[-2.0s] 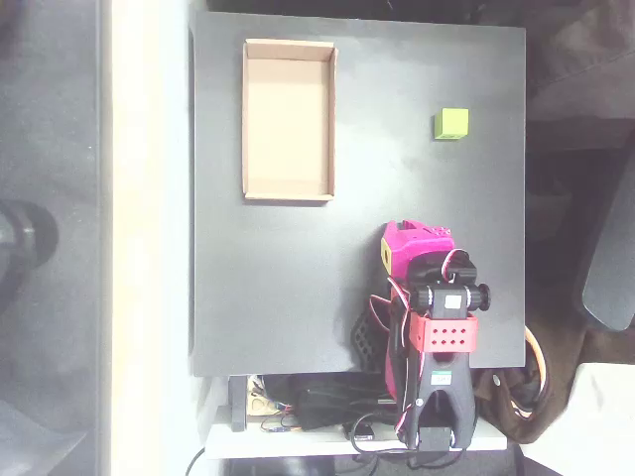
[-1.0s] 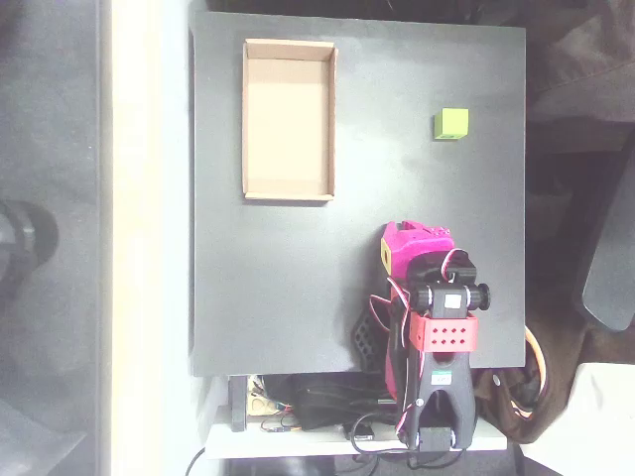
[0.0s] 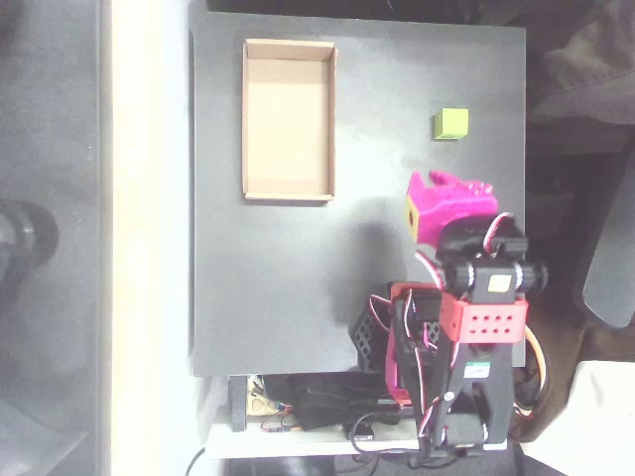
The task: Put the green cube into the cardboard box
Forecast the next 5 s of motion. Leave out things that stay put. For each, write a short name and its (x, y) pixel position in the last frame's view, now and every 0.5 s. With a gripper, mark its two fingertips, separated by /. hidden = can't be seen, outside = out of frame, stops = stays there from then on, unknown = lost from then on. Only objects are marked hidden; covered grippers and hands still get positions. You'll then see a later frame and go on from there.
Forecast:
gripper: (419, 175)/(424, 175) (444, 105)/(449, 105) (469, 88)/(475, 89) (460, 99)/(501, 106) (445, 114)/(487, 122) (438, 114)/(478, 121) (429, 129)/(467, 136) (428, 131)/(465, 138) (427, 131)/(464, 137) (428, 132)/(447, 135) (428, 132)/(446, 135)

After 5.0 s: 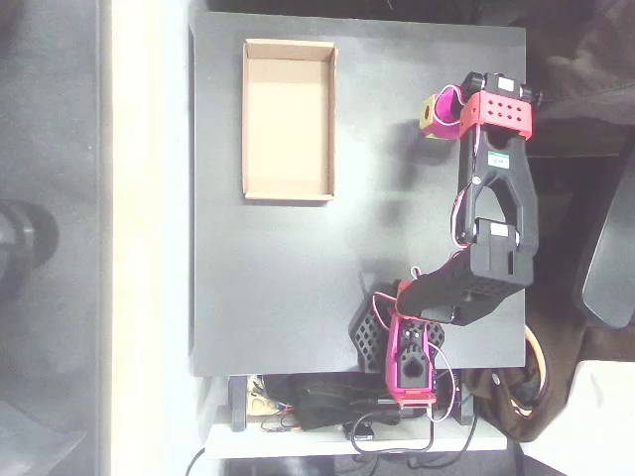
green cube: (443, 123) hidden (515, 55) (424, 49) (319, 74) hidden hidden hidden hidden hidden hidden
gripper: (428, 132)/(446, 135) (452, 90)/(472, 93) (493, 58)/(519, 62) (397, 54)/(424, 49) (302, 87)/(325, 75) (293, 117)/(312, 107) (291, 126)/(308, 116) (290, 128)/(307, 119) (290, 128)/(324, 108) (281, 108)/(319, 86) (305, 50)/(359, 24)

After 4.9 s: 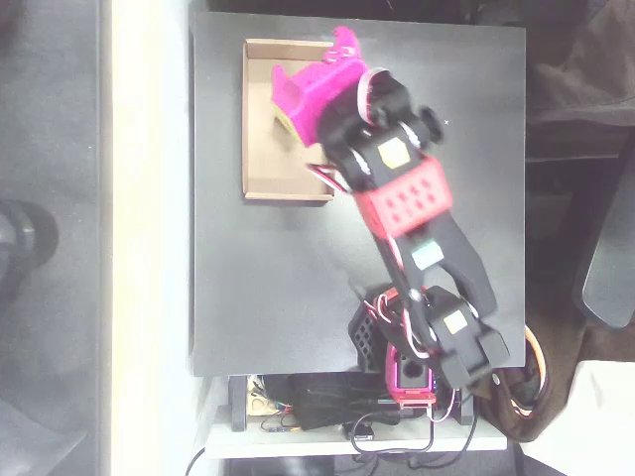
gripper: (285, 62)/(335, 35) (408, 21)/(473, 10) (471, 60)/(505, 62) (438, 136)/(444, 136) (419, 181)/(424, 181) (406, 200)/(411, 200) (402, 207)/(407, 207) (398, 226)/(403, 226) stops

